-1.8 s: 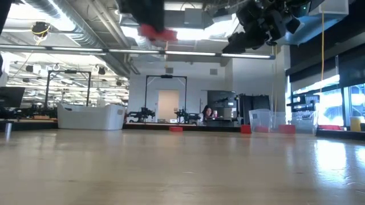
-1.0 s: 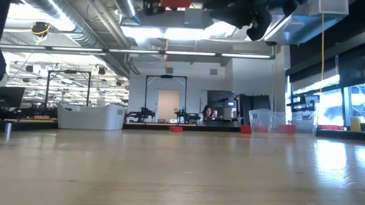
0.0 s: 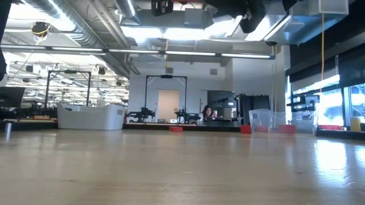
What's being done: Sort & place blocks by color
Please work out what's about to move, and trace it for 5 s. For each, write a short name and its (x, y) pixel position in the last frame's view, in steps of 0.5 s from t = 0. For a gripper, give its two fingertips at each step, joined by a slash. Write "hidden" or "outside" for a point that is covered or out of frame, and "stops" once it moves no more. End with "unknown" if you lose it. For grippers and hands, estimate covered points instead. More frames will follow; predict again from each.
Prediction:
long red block: (181, 0) (182, 0) (184, 1) (186, 14) (203, 34) (243, 65) (276, 95) (276, 115) (276, 125) (276, 128) (276, 130)
robot's left gripper: outside outside (186, 4)/outside (187, 11)/outside (173, 22)/(175, 17) (157, 35)/(158, 34) (153, 41)/(154, 39) (153, 42)/(154, 41) (150, 44)/(152, 43) (155, 50)/(156, 48) (167, 82)/(168, 80)
robot's right gripper: outside (193, 1)/outside outside (190, 7)/(188, 4) (197, 35)/(198, 34) (244, 62)/(246, 62) (275, 93)/(278, 92) (274, 115)/(276, 115) (268, 115)/(275, 114) (251, 77)/(255, 78) (241, 71)/(243, 73)

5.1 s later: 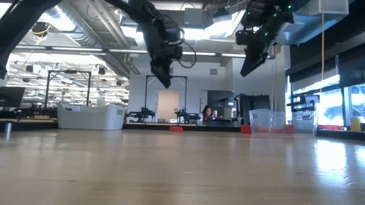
red cube: (246, 129) (246, 129) (246, 129) (246, 129) (246, 129) (245, 129) (244, 129) (231, 128) (223, 128) stops
robot's left gripper: (168, 86)/(169, 85) (175, 88)/(176, 87) (170, 92)/(172, 91) stops
robot's right gripper: (240, 74)/(242, 76) (237, 92)/(237, 93) (215, 100)/(221, 102) (221, 117)/(228, 118) (232, 122)/(240, 122) (236, 122)/(245, 122) (237, 125)/(246, 124) (223, 124)/(231, 124) (215, 120)/(222, 121) (214, 101)/(221, 103) (216, 109)/(222, 110)

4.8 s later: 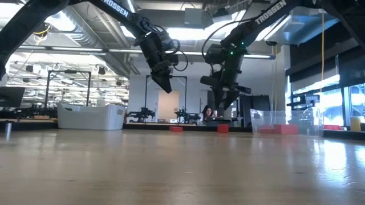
red cube: (223, 128) (223, 128) (223, 128) (223, 128) (224, 128) (229, 117) (241, 94) (270, 92) (290, 110) (302, 125) (307, 130)
robot's right gripper: (216, 108)/(224, 110) (218, 109)/(221, 109) (215, 108)/(225, 111) (215, 119)/(225, 120) (217, 131)/(226, 131) (220, 127)/(226, 127) (241, 95)/(245, 94) (271, 88)/(276, 87) (288, 119)/(294, 117) (285, 121)/(295, 118) (275, 111)/(287, 109)

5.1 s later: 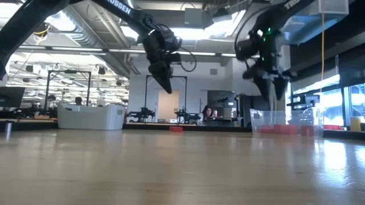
flat red block: (176, 129) (176, 129) (176, 129) (176, 129) (176, 129) (176, 129) (176, 129) (176, 129) (176, 129) (181, 129) (187, 129)
robot's left gripper: (170, 93)/(170, 93) (176, 95)/(174, 94) (160, 97)/(160, 96) (155, 98)/(155, 96) (155, 98)/(155, 96) (160, 96)/(159, 94) (169, 104)/(168, 101) (174, 119)/(173, 119) (171, 122)/(171, 122) (171, 129)/(171, 129) (186, 125)/(186, 125)
robot's right gripper: (267, 103)/(280, 102) (229, 76)/(239, 80) (192, 74)/(199, 80) (176, 102)/(184, 106) (178, 120)/(186, 122) (174, 116)/(182, 119) (178, 87)/(182, 92) (177, 56)/(181, 62) (178, 45)/(181, 51) stops

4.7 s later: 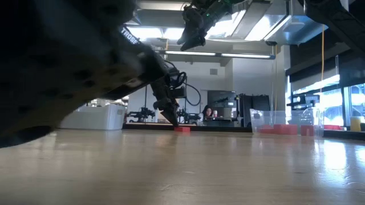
flat red block: (182, 129) (190, 129) (190, 129) (190, 129) (190, 129) (190, 129) (190, 129) (190, 129) (190, 128) (200, 121) (239, 119)
robot's left gripper: (176, 128)/(176, 128) (185, 115)/(185, 115) (161, 89)/(161, 89) (156, 64)/(156, 64) (153, 60)/(153, 60) stops
robot's right gripper: (178, 44)/(181, 50) (179, 45)/(182, 51) (189, 56)/(193, 58) (190, 85)/(193, 88) (187, 113)/(190, 114) (189, 120)/(194, 120) (189, 125)/(195, 125) (192, 130)/(198, 131) (193, 130)/(196, 131) (199, 119)/(202, 120) (227, 96)/(230, 97)

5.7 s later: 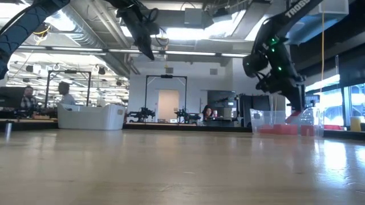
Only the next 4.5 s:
red cube: (307, 130) (307, 130) (307, 130) (307, 130) (307, 130) (307, 130) (307, 130) (304, 130) (299, 130) (297, 130)
flat red block: (294, 116) (289, 118) (291, 123) stops
clear plastic bin: (287, 122) (287, 122) (287, 122) (287, 122) (287, 122) (289, 122) (291, 122) (295, 122) (298, 122) (299, 122)
robot's left gripper: (154, 59)/(154, 59) (152, 50)/(152, 50) (150, 51)/(150, 51) stops
robot's right gripper: (298, 110)/(301, 108) (298, 118)/(300, 116) (293, 116)/(298, 113) (235, 92)/(241, 95) (236, 109)/(236, 109) (244, 118)/(244, 118) (251, 118)/(251, 118) (257, 117)/(257, 117) (262, 116)/(262, 116) (265, 113)/(265, 113)

